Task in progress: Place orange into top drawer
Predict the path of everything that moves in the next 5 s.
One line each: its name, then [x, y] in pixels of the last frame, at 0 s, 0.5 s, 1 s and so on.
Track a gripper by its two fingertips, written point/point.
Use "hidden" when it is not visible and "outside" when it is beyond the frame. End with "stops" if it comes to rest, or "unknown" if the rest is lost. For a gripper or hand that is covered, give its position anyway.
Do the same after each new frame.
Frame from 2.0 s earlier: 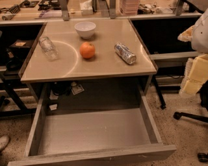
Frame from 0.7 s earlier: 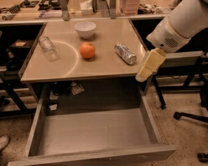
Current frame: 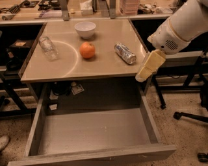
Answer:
robot gripper with yellow fingers: [139, 79]/[148, 40] [124, 75]/[135, 40] [115, 72]/[127, 39] [109, 69]/[121, 37] [103, 67]/[114, 36] [96, 63]/[107, 36] [94, 62]/[105, 36] [90, 63]/[101, 37] [86, 65]/[96, 39] [86, 62]/[94, 41] [85, 60]/[91, 44]

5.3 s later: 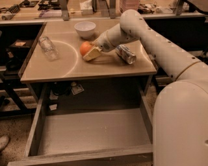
orange: [87, 50] [86, 48] [89, 50] [94, 53] [98, 58] [103, 64] [104, 77] [103, 84] [100, 95] [94, 111] [89, 119]
robot gripper with yellow fingers: [85, 59]/[89, 45] [85, 58]/[89, 43] [88, 60]/[91, 45] [92, 64]/[96, 48] [95, 70]/[100, 52] [99, 77]/[105, 58] [99, 92]/[106, 72] [97, 98]/[104, 78] [95, 109]/[101, 89] [89, 124]/[95, 106] [85, 131]/[90, 115]

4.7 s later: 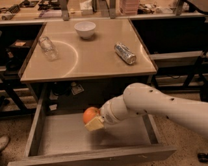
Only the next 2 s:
orange: [92, 116] [88, 121] [85, 125] stops
robot gripper with yellow fingers: [87, 129]/[93, 111] [83, 133]/[89, 116] [81, 136]/[86, 120] stops

